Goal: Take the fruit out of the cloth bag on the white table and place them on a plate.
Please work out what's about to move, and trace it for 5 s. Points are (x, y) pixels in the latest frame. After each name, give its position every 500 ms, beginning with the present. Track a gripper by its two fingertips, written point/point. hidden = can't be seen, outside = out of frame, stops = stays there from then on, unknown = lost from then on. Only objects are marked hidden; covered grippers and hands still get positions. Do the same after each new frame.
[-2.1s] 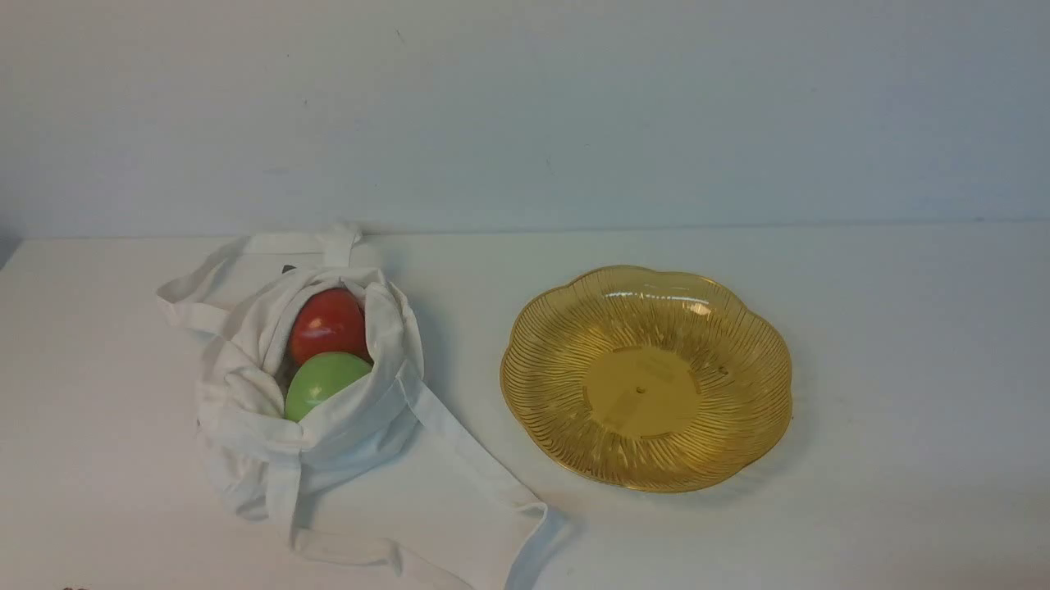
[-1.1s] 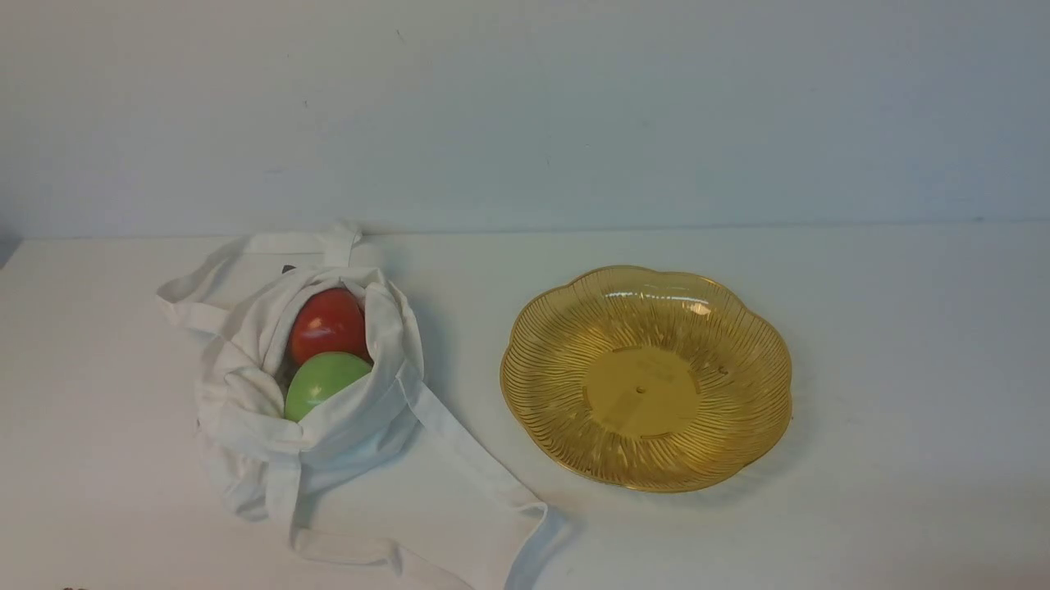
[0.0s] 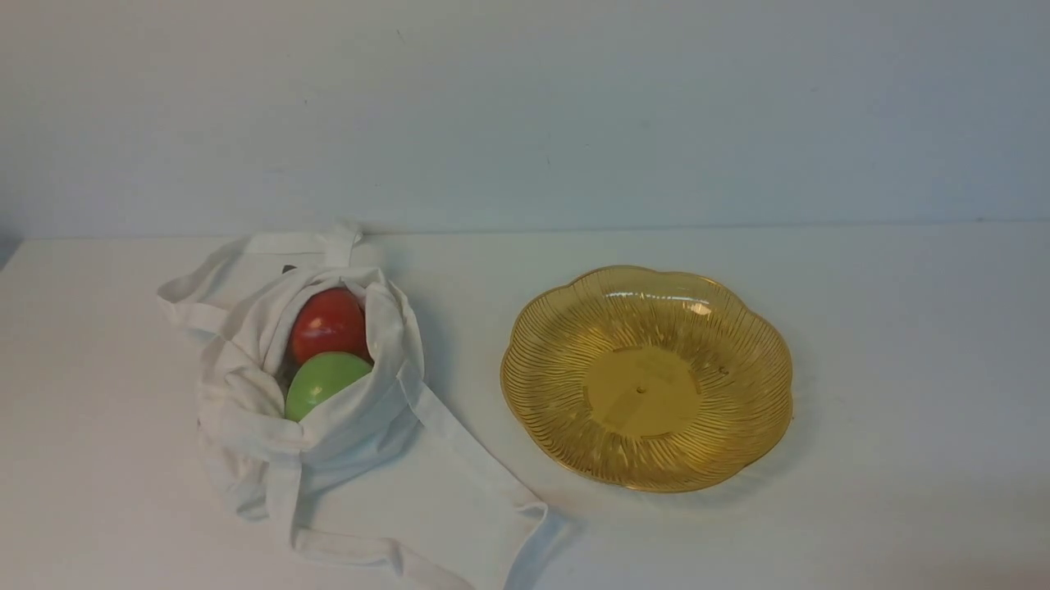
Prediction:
green apple: (328, 392) (328, 392) (328, 392) (328, 392) (326, 396) (323, 402) (323, 407) (323, 408) (318, 412) (318, 417) (323, 420)
robot's left gripper: outside (219, 330)/(219, 330) (287, 321)/(288, 321) (291, 343)/(341, 351) (304, 368)/(361, 370) (309, 379)/(360, 378) (313, 367)/(333, 368) (296, 355)/(301, 355) (290, 376)/(357, 378) (302, 394)/(370, 398) (304, 400)/(370, 412)

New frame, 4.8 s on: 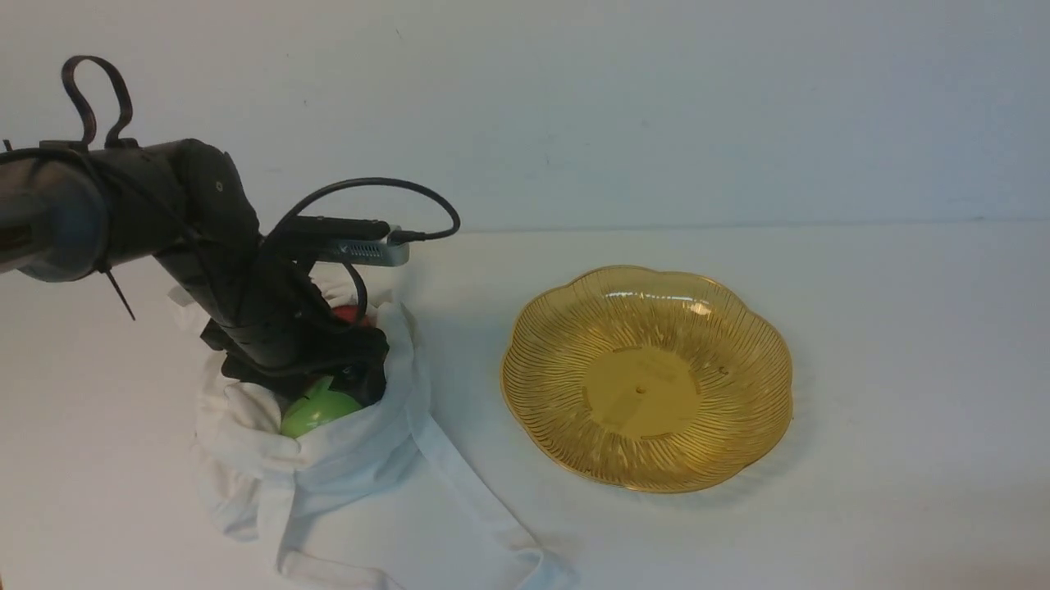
green apple: (323, 420) (323, 420) (327, 405) (442, 313) (580, 353) (691, 360) (709, 327) (712, 331) (715, 343) stops
red fruit: (340, 343) (340, 343) (322, 360) (326, 367) stops
robot's left gripper: (303, 398)/(372, 408) (308, 405)/(371, 418) (279, 366)/(346, 383) (357, 257)/(426, 271) (584, 314)/(649, 332) (583, 342)/(656, 361) (438, 117)/(442, 118) (32, 15)/(32, 15) outside (49, 508)/(49, 508) outside

